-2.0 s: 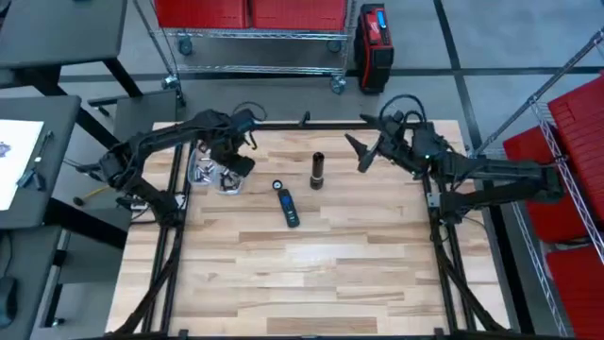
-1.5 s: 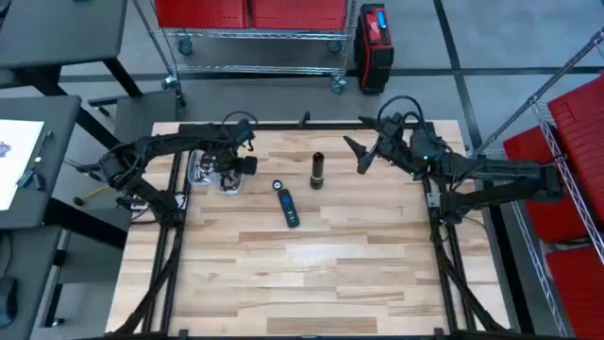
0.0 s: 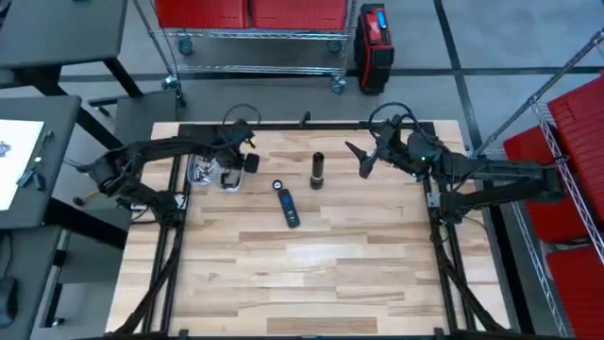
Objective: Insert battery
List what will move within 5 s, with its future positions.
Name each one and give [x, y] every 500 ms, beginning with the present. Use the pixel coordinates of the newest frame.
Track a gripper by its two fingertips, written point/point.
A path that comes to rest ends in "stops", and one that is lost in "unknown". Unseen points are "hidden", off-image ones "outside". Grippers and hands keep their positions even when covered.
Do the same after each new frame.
black and copper battery: [232, 172] [271, 160] [309, 149] [325, 147] [326, 153] [324, 155] [323, 155] [322, 154] [321, 154] [320, 152] [322, 147]
left gripper: [231, 174]/[233, 168] [271, 163]/[272, 158] [311, 153]/[311, 148] [327, 151]/[327, 146] [327, 156]/[327, 152] [326, 159]/[326, 154] [325, 158]/[325, 153] [325, 158]/[325, 152] [323, 158]/[323, 152] [319, 158]/[319, 151] [307, 157]/[307, 150]
right gripper: [344, 142]/[364, 124] [348, 150]/[364, 132] [351, 157]/[364, 139] [350, 163]/[360, 145] [335, 165]/[340, 146] [320, 164]/[322, 147] [316, 162]/[317, 147] [317, 161]/[318, 145] [317, 157]/[317, 148] [317, 153]/[317, 147] [319, 146]/[319, 140]

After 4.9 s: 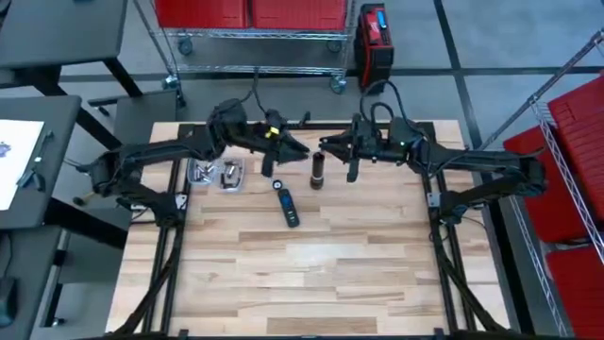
black flashlight body: [317, 171] [317, 171] [317, 171] [317, 171] [317, 171] [316, 172] [315, 172] [315, 171] [315, 171] [313, 172] [289, 183]
black and copper battery: [322, 146] [319, 151] [312, 155] [314, 156] [314, 157] [313, 158] [312, 160] [314, 158] [315, 157] hidden hidden
left gripper: [309, 157]/[310, 150] [297, 158]/[297, 152] [280, 166]/[281, 158] stops
right gripper: [319, 145]/[319, 140] [316, 151]/[317, 144] [308, 156]/[310, 150] [310, 156]/[312, 150] [310, 157]/[311, 152] [309, 159]/[310, 153] [308, 161]/[309, 155] [311, 164]/[312, 152] [313, 165]/[313, 151] [310, 166]/[310, 157] [310, 164]/[310, 158]

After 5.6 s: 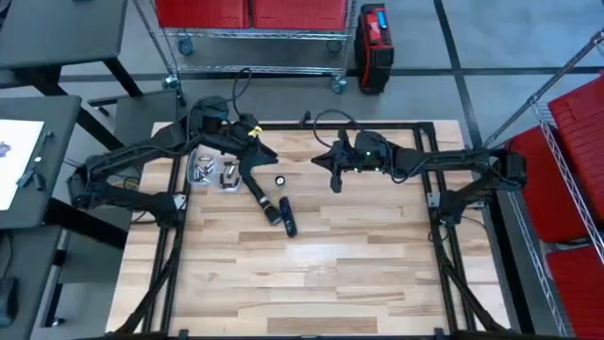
black flashlight body: [261, 197] [248, 204] [247, 204] [247, 204] [247, 204] [247, 204] [250, 198] [266, 176] [265, 182] [270, 184] [275, 186]
left gripper: [278, 162]/[278, 155] [259, 173]/[266, 173] [240, 195]/[257, 187] [237, 196]/[259, 189] [237, 199]/[258, 192] [240, 196]/[257, 193] [248, 192]/[259, 193] [263, 173]/[274, 176] [268, 185]/[268, 175] [273, 187]/[271, 177] [277, 189]/[275, 180]
right gripper: [311, 161]/[311, 159] [311, 164]/[312, 161] [306, 177]/[311, 168] [306, 183]/[311, 173] [309, 184]/[314, 174] [312, 186]/[316, 175] [314, 182]/[319, 171] [315, 158]/[320, 145] [317, 161]/[319, 149] [315, 169]/[316, 156] [313, 176]/[312, 164]

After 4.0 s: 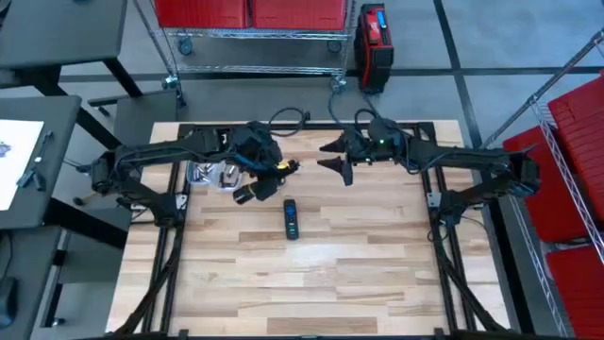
black flashlight body: [265, 182] [270, 184] [275, 186] [278, 188] [279, 190] [279, 192] [276, 199] stops
black and copper battery: [296, 163] [301, 166] [305, 169] [309, 173] [310, 175] [308, 174] [306, 181] [307, 183] [308, 183] stops
left gripper: [268, 185]/[268, 175] [273, 187]/[271, 177] [277, 189]/[275, 180] [281, 192]/[277, 182] [282, 194]/[278, 185] [283, 195]/[277, 186] [282, 201]/[275, 192] stops
right gripper: [317, 161]/[319, 149] [315, 169]/[316, 156] [313, 176]/[312, 164] [311, 180]/[310, 168] [310, 179]/[309, 168] [308, 179]/[307, 169] [308, 185]/[307, 174] [308, 189]/[307, 178] [308, 189]/[307, 180] [310, 186]/[309, 179] [314, 181]/[312, 176]

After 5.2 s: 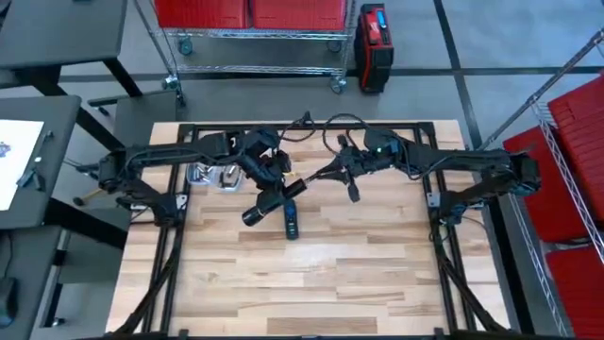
black flashlight body: [274, 202] [279, 194] [285, 186] [296, 171] [308, 160] [316, 160] [322, 162] [328, 164] [331, 168] stops
black and copper battery: [311, 178] [340, 179] [370, 180] [381, 182] [379, 186] [377, 192] [375, 196] stops
left gripper: [281, 203]/[275, 194] [286, 196]/[279, 187] [291, 188]/[284, 180] [305, 172]/[299, 161] [319, 158]/[316, 145] [325, 158]/[324, 147] [313, 170]/[311, 155] [298, 183]/[294, 164] [296, 185]/[291, 167] stops
right gripper: [315, 178]/[313, 175] [343, 178]/[341, 174] [371, 178]/[368, 172] [354, 167]/[353, 157] [323, 153]/[324, 140] [314, 146]/[314, 133] [315, 149]/[316, 137] [318, 155]/[320, 144] [321, 163]/[324, 151] [318, 165]/[322, 149] [329, 157]/[334, 138]

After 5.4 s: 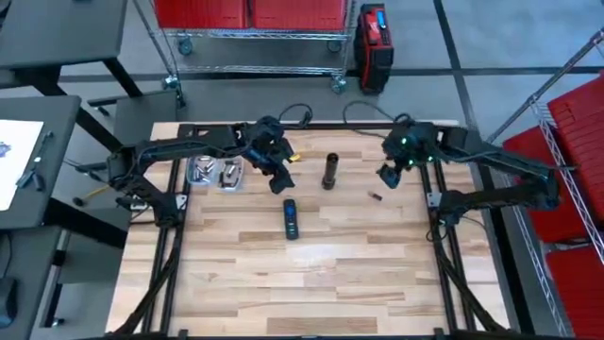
black and copper battery: [375, 195] [375, 195] [375, 195] [375, 190] [378, 172] [359, 134] [326, 127] [317, 129] [313, 129] [309, 127] hidden
left gripper: [294, 186]/[290, 168] [294, 186]/[290, 168] [294, 186]/[290, 168] [294, 186]/[290, 168] [295, 173]/[291, 154] [314, 142]/[311, 125] [323, 135]/[323, 117] [321, 134]/[321, 122] [316, 131]/[316, 125] [277, 137]/[278, 132] [225, 150]/[227, 145]
right gripper: [377, 172]/[384, 159] [373, 195]/[378, 182] [372, 199]/[377, 190] [373, 193]/[377, 187] [377, 174]/[380, 169] [356, 138]/[358, 133] [323, 133]/[324, 127] [315, 136]/[315, 130] [317, 140]/[318, 131] [330, 140]/[333, 127] [343, 138]/[347, 123]

